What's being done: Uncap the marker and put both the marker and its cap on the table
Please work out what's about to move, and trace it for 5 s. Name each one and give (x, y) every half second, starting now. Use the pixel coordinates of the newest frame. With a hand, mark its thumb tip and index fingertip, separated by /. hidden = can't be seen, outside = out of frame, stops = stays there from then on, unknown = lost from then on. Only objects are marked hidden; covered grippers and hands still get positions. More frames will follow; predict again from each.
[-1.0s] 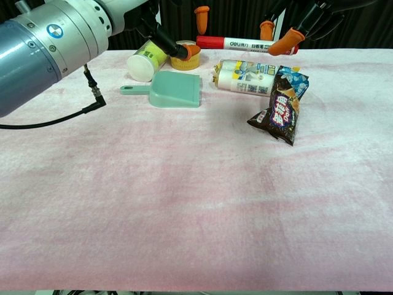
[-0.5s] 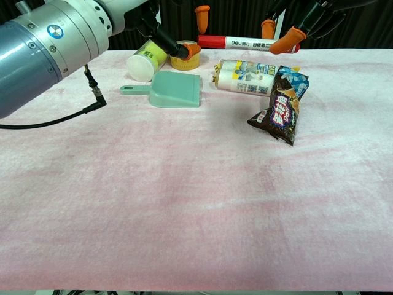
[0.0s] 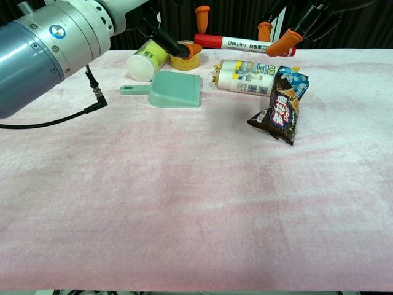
white and red marker: (252, 46) (254, 47) (255, 46) (257, 47) (268, 53) (288, 57) (295, 84) (273, 113) (266, 116) (256, 119) (247, 130)
red marker cap: (208, 41) (209, 43) (210, 42) (209, 40) (196, 39) (173, 20) (100, 68) (98, 119) (104, 126) (106, 128) (106, 128)
left robot hand: (201, 47)/(202, 32) (205, 50)/(207, 35) (208, 50)/(210, 35) (206, 46)/(207, 32) (193, 46)/(194, 32) (170, 26)/(171, 12) (98, 74)/(98, 61) (96, 124)/(96, 113) (94, 119)/(103, 82) (72, 77)/(82, 31) (41, 38)/(47, 0)
right robot hand: (268, 52)/(263, 42) (269, 52)/(265, 42) (270, 52)/(267, 42) (273, 54)/(269, 44) (283, 59)/(279, 48) (304, 63)/(300, 53) (311, 90)/(306, 80) (287, 120)/(284, 110) (279, 123)/(277, 114) (269, 126)/(268, 116) (260, 135)/(257, 125)

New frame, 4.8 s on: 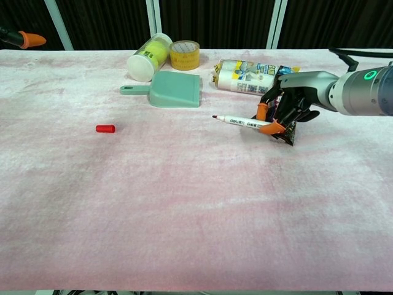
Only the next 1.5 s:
white and red marker: (248, 123) (245, 142) (244, 149) (244, 149)
left robot hand: (45, 41)/(52, 0) (34, 33)/(39, 0) outside outside
right robot hand: (260, 130)/(260, 120) (259, 144)/(253, 133) (273, 131)/(264, 104) outside

